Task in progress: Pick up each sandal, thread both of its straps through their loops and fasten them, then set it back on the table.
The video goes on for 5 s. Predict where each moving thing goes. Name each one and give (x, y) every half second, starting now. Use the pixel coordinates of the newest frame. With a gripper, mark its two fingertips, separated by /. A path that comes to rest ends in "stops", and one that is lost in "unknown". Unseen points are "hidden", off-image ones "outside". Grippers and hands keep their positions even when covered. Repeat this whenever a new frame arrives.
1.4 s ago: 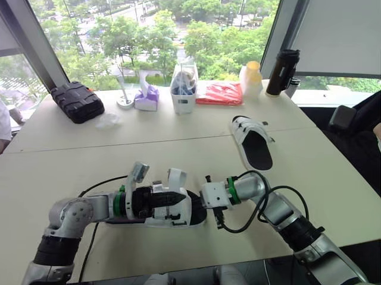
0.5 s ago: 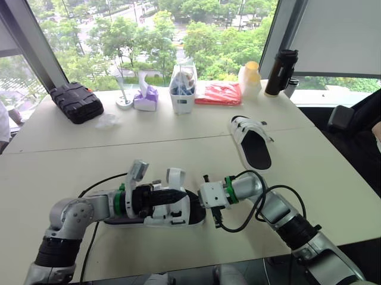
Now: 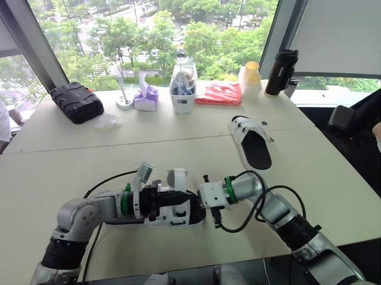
left gripper: (192, 195)/(190, 197) (192, 198)/(190, 201) (191, 202)/(190, 204) (190, 206)/(190, 209) (189, 212)/(189, 215) (183, 211)/(185, 244) (177, 201)/(182, 235) (178, 199)/(183, 216) (182, 209)/(183, 213) (179, 206)/(182, 218) (175, 200)/(180, 223)

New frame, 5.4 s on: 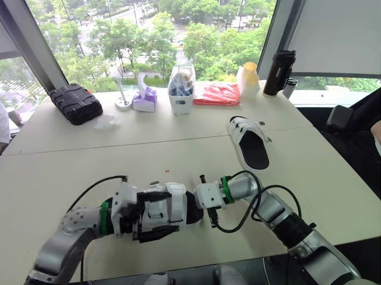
left gripper: (172, 195)/(179, 228) (160, 222)/(165, 259) (171, 224)/(176, 251) (184, 235)/(185, 238) (176, 269)/(176, 273) (171, 274)/(172, 277) (168, 209)/(168, 212) (172, 196)/(173, 204) (175, 184)/(177, 196) (178, 171)/(182, 188) (185, 177)/(186, 188)

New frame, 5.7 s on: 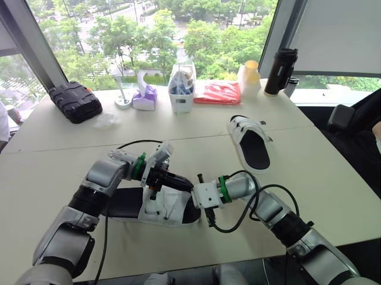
white sandal with black insole: (150, 205) (151, 204) (152, 202) (152, 202) (152, 203) (151, 204) (150, 205) (150, 204) (150, 203) (152, 201) (156, 191)
left gripper: (194, 186)/(193, 189) (189, 170)/(188, 174) (180, 164)/(180, 167) (182, 168)/(182, 171) (181, 173)/(181, 176) (175, 168)/(178, 180) (167, 160)/(175, 183) (159, 175)/(163, 191) (151, 189)/(152, 198) (148, 198)/(145, 201) (163, 184)/(161, 187)
right gripper: (177, 204)/(178, 207) (178, 203)/(179, 206) (179, 202)/(180, 205) (180, 202)/(180, 205) (179, 202)/(180, 205) (179, 203)/(179, 206) (178, 203)/(179, 206) (188, 198)/(189, 201) (198, 194)/(199, 196) (207, 189)/(207, 191) (210, 182)/(210, 184)

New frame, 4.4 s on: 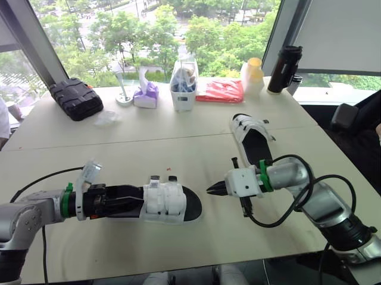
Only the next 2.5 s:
white sandal with black insole: (151, 202) (156, 193) (160, 183) (160, 168) (144, 140) (141, 146)
left gripper: (145, 201)/(142, 204) (160, 186)/(158, 190) (175, 172)/(173, 176) (180, 151)/(178, 155) (149, 114)/(151, 118) (146, 116)/(148, 121)
right gripper: (206, 190)/(207, 192) (209, 183)/(210, 186) (212, 176)/(213, 179) (214, 172)/(214, 174) (209, 174)/(210, 176) (209, 175)/(210, 177)

